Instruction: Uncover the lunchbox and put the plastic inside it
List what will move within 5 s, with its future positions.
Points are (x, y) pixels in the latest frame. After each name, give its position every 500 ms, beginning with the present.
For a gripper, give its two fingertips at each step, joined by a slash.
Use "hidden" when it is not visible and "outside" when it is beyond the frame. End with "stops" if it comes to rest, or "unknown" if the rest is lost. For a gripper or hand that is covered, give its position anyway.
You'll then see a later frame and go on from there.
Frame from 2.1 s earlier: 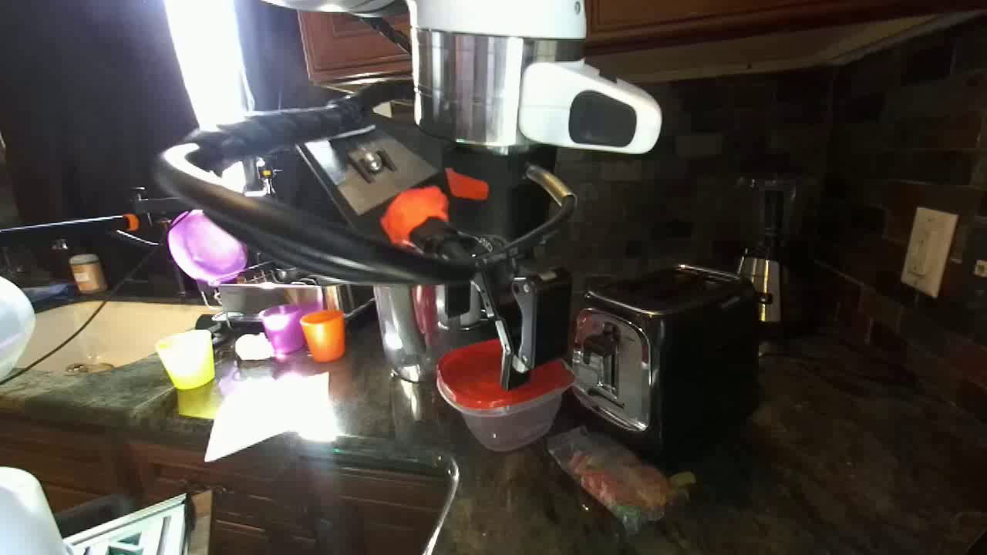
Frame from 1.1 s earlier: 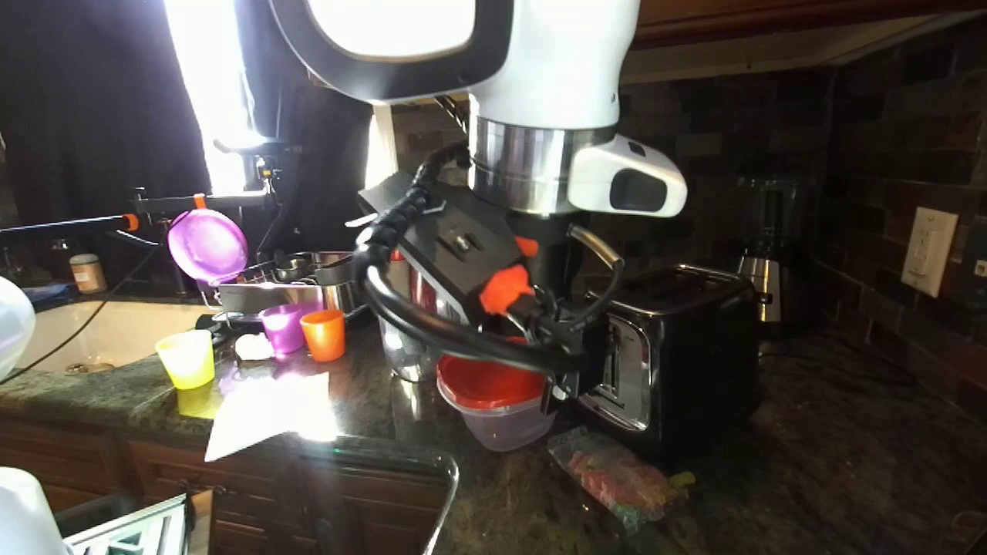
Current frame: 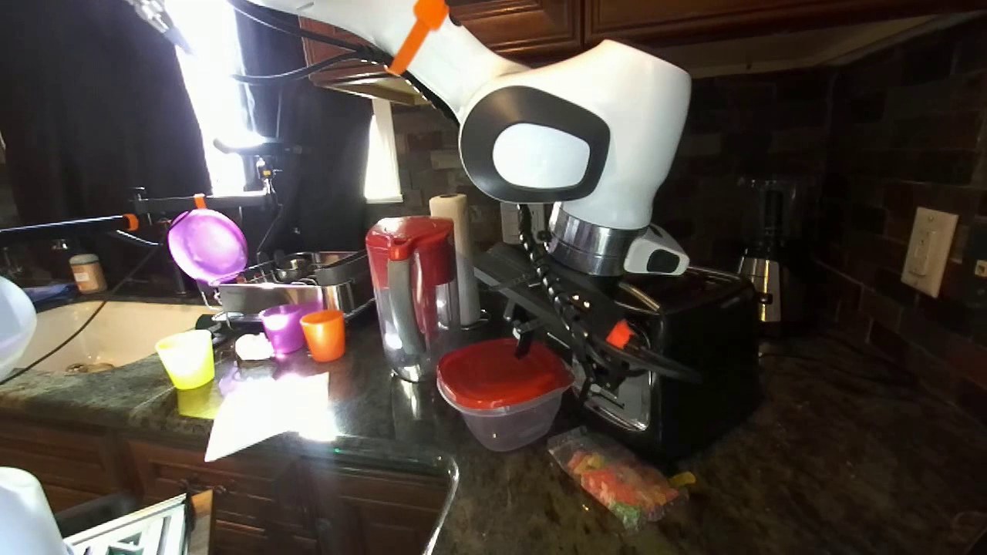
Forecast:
red lunchbox lid: (503, 373) (503, 373) (503, 373) (502, 372) (500, 371) (496, 368) (493, 368) (500, 375) (527, 435) (582, 519) (609, 552)
gripper: (581, 400)/(523, 359) (579, 394)/(535, 368) (592, 385)/(534, 354) (574, 384)/(546, 369) (568, 385)/(553, 377) (569, 384)/(554, 376) (552, 373)/(537, 364) (569, 369)/(552, 358) (625, 431)/(600, 420) (721, 522)/(686, 511) outside

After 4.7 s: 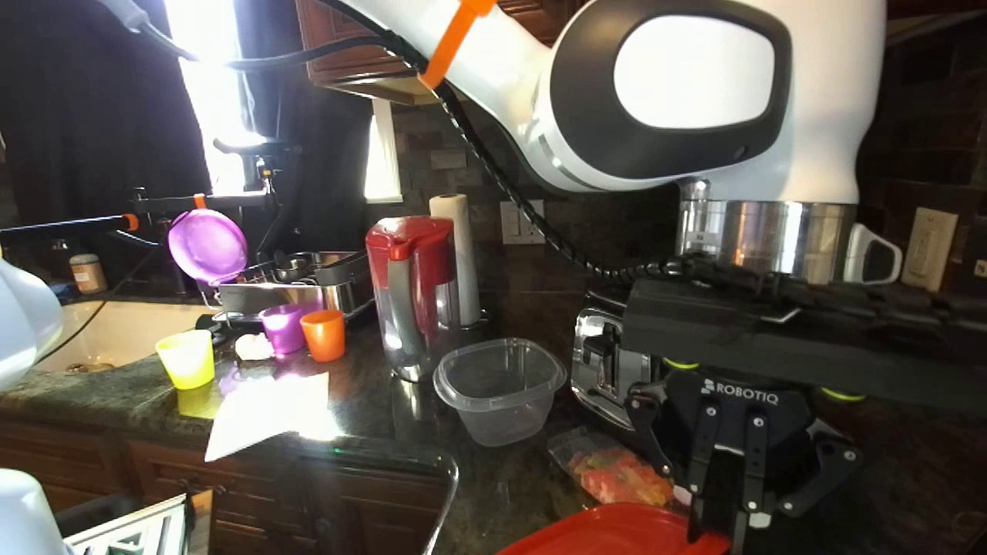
gripper: (733, 551)/(698, 539) outside outside/(661, 551) (705, 535)/(603, 508) (683, 504)/(590, 482) (674, 494)/(585, 471) (674, 488)/(586, 466) (671, 479)/(585, 465) (661, 477)/(579, 465) (652, 467)/(598, 463) (661, 465)/(603, 464)

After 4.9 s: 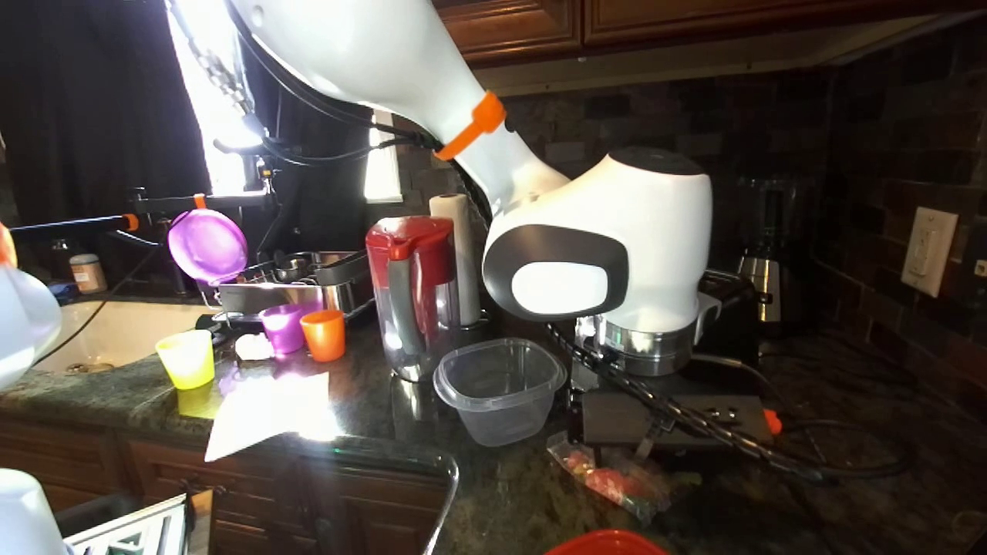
plastic bag of colorful candy: (609, 476) (614, 475) (614, 483) (610, 476) (595, 460) (560, 432) (525, 388) (496, 361) (482, 365) (496, 415) (497, 416)
gripper: (662, 466)/(599, 464) (655, 464)/(625, 464) (645, 470)/(641, 470) (642, 465)/(636, 465) (613, 432)/(608, 432) (585, 407)/(580, 407) (550, 364)/(545, 364) (516, 336)/(512, 336) (498, 335)/(494, 334) (507, 338)/(484, 334) (529, 336)/(470, 324)

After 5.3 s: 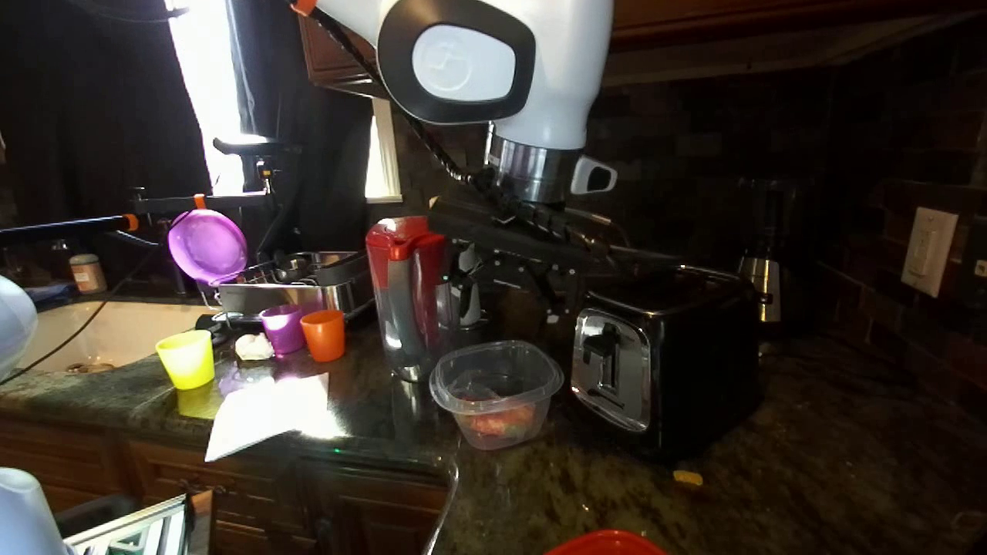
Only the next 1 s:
gripper: (537, 336)/(466, 316) (584, 307)/(507, 276) (605, 299)/(529, 267)

